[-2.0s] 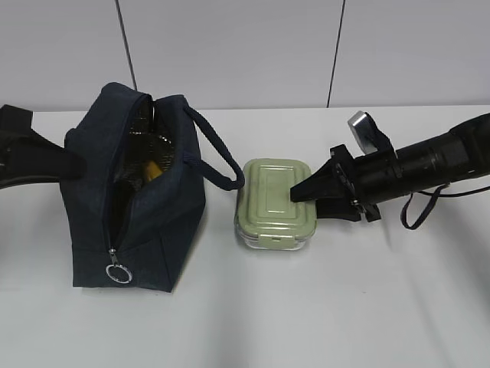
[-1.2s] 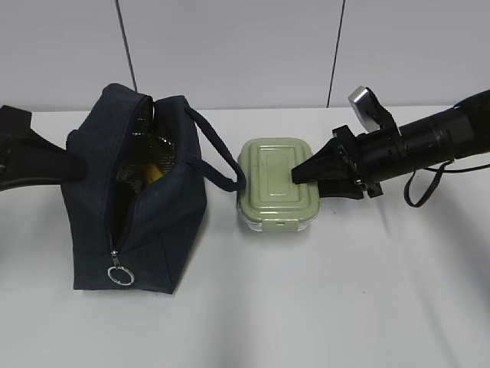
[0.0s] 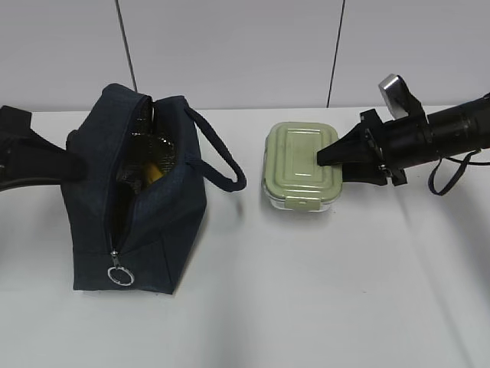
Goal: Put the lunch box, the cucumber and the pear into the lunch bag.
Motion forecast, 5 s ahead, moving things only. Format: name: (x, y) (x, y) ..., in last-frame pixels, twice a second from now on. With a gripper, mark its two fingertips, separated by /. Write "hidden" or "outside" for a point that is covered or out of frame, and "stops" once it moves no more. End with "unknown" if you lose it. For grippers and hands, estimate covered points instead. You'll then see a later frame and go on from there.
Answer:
green-lidded lunch box: (302, 166) (302, 136) (288, 114) (243, 101) (183, 87) (169, 109) (184, 145) (195, 159) (168, 154) (152, 164) (149, 179)
robot's right gripper: (320, 160)/(330, 173) (325, 125)/(335, 140) (312, 108)/(322, 123) (270, 95)/(281, 112) (208, 69)/(222, 87) (185, 95)/(202, 111) (203, 136)/(221, 145) (215, 149)/(234, 156) (177, 147)/(199, 153) (164, 145)/(187, 154) (154, 165)/(180, 173)

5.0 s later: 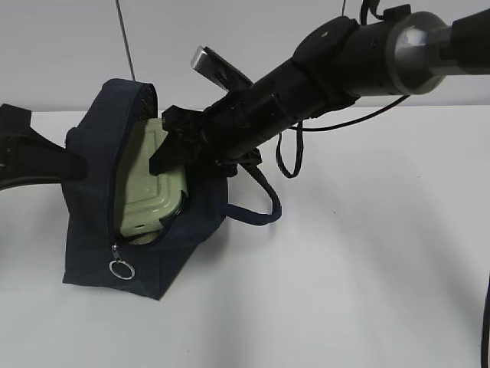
green-lidded lunch box: (149, 179) (146, 193) (147, 198) (148, 198) (167, 199) (196, 198) (227, 197) (247, 198) stops
dark blue lunch bag: (142, 192) (138, 192) (137, 192) (138, 193) (155, 196) (186, 197) (221, 199) (241, 199) stops
robot's left gripper: (83, 170)/(83, 170) (83, 171)/(83, 171) (83, 171)/(83, 171) (83, 171)/(83, 171) (96, 166)/(96, 166) (165, 178)/(165, 178) (201, 201)/(201, 201) (178, 192)/(194, 183) (141, 159)/(165, 156) (133, 191)/(155, 199) (116, 210)/(136, 225)
robot's right gripper: (154, 165)/(180, 173) (137, 133)/(170, 143) (185, 135)/(218, 136) (181, 163)/(207, 166) (207, 169)/(207, 169) (275, 144)/(275, 144) (285, 140)/(285, 140) (271, 140)/(295, 133) (270, 106)/(294, 100) (320, 65)/(347, 58) (414, 135)/(442, 120)

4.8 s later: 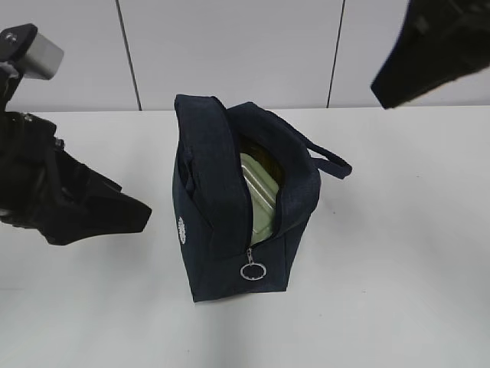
robot's left gripper: (124, 201)/(143, 214) (114, 212)/(133, 227) (125, 198)/(139, 205) (97, 188)/(110, 201) (95, 148)/(110, 162) (118, 175)/(135, 180) (141, 223)/(157, 236) (184, 230)/(202, 243) (199, 207)/(219, 218) (203, 216)/(223, 227) (227, 209)/(247, 219)
robot's right gripper: (374, 92)/(403, 81) (432, 178)/(457, 162) (406, 221)/(430, 209) (395, 248)/(415, 229) (382, 242)/(400, 221) (380, 237)/(399, 216) (353, 280)/(370, 258) (344, 283)/(362, 262) (335, 291)/(353, 274) (335, 289)/(352, 272) (332, 286)/(350, 270)

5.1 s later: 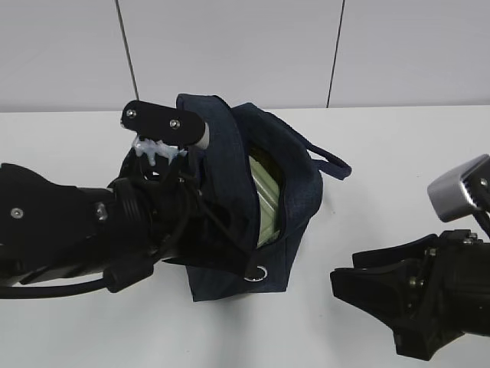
green-lidded lunch box: (253, 200) (252, 199) (242, 197) (237, 195) (231, 193) stops
dark blue lunch bag: (244, 199) (245, 198) (236, 194) (233, 192) (227, 190) stops
robot's left gripper: (227, 217)/(247, 226) (232, 215)/(234, 216) (216, 209)/(216, 209) (210, 210)/(210, 210) (196, 203)/(196, 204) (193, 195)/(197, 197) (194, 203)/(203, 208) (199, 208)/(200, 209) (198, 204)/(198, 204) stops
robot's right gripper: (331, 286)/(349, 270) (325, 290)/(343, 273) (315, 311)/(329, 286) (278, 328)/(289, 302) (260, 320)/(270, 295) (260, 320)/(270, 295) (260, 320)/(270, 295) (260, 320)/(270, 295) (253, 305)/(262, 279) (243, 315)/(250, 288) (233, 300)/(240, 277)

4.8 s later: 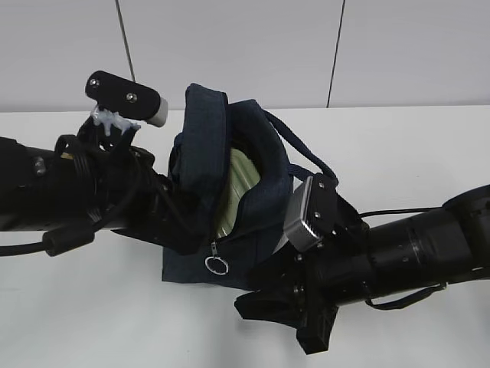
green-lidded lunch box: (232, 193) (232, 193) (232, 193) (232, 193) (231, 193) (231, 193) (233, 193) (234, 193) (234, 193) (238, 193) (242, 193)
dark blue lunch bag: (227, 189) (227, 189) (227, 189) (227, 188) (226, 188) (226, 188) (227, 188) (228, 188) (229, 188) (232, 184) (236, 185)
robot's left gripper: (198, 203)/(198, 204) (198, 203)/(198, 204) (198, 203)/(198, 203) (198, 203)/(199, 203) (198, 203)/(199, 203) (198, 203)/(199, 203) (198, 203)/(199, 203) (198, 203)/(199, 203) (198, 203)/(199, 203) (206, 202)/(206, 202) (214, 208)/(214, 208)
robot's right gripper: (239, 311)/(245, 286) (230, 292)/(237, 270) (227, 294)/(235, 274) (223, 282)/(231, 265) (216, 284)/(223, 270) (210, 279)/(210, 279) (209, 279)/(210, 278) (203, 290)/(218, 271) (206, 285)/(221, 267) (199, 274)/(216, 257) (210, 267)/(216, 261)

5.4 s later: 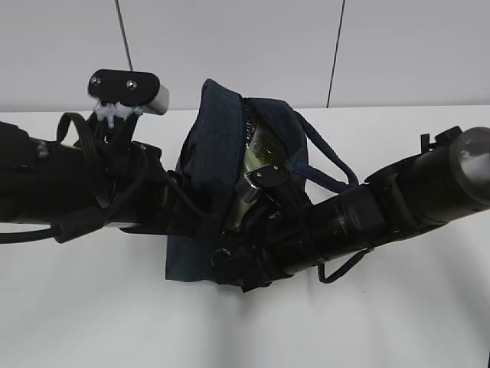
dark blue lunch bag: (236, 185) (232, 186) (232, 188) (231, 190) (232, 192) (233, 193) (233, 194) (233, 197) (233, 200) (233, 204) (234, 205)
robot's left gripper: (212, 205)/(212, 205) (209, 203)/(210, 203) (209, 202)/(209, 202) (209, 200)/(209, 200) (211, 208)/(212, 208) (213, 211)/(213, 211) (214, 216)/(214, 216) (214, 222)/(214, 223) (215, 236)/(215, 236) (216, 248)/(216, 248) (216, 256)/(216, 256)
robot's right gripper: (216, 276)/(216, 276) (201, 285)/(201, 285) (206, 277)/(206, 277) (216, 252)/(216, 252) (222, 223)/(222, 223) (236, 190)/(236, 190) (248, 173)/(248, 173) (241, 142)/(241, 142) (243, 106)/(243, 106) (237, 94)/(237, 94) (236, 78)/(236, 78)

